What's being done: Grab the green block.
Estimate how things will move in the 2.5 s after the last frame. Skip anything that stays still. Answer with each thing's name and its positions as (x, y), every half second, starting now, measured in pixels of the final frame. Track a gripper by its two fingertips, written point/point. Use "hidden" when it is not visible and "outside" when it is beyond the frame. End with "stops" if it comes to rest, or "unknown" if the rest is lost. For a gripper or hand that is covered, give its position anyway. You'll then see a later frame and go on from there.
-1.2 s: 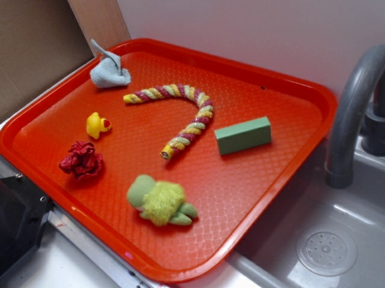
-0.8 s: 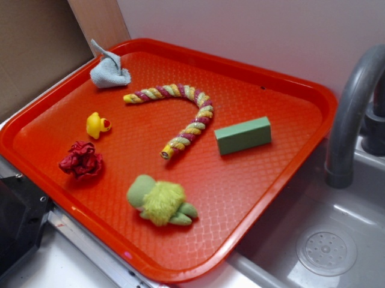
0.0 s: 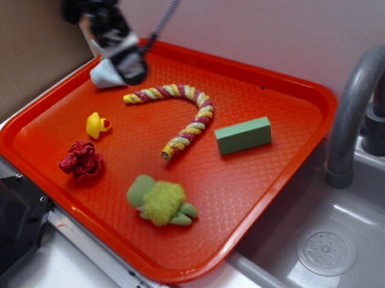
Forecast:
green block: (243, 136) (243, 136) (243, 135) (242, 132) (217, 98) (168, 34)
robot's right gripper: (132, 33)/(148, 59) (203, 72)/(222, 103) (223, 101)/(241, 134) (229, 122)/(241, 149) (224, 112)/(233, 130) (144, 26)/(162, 38)

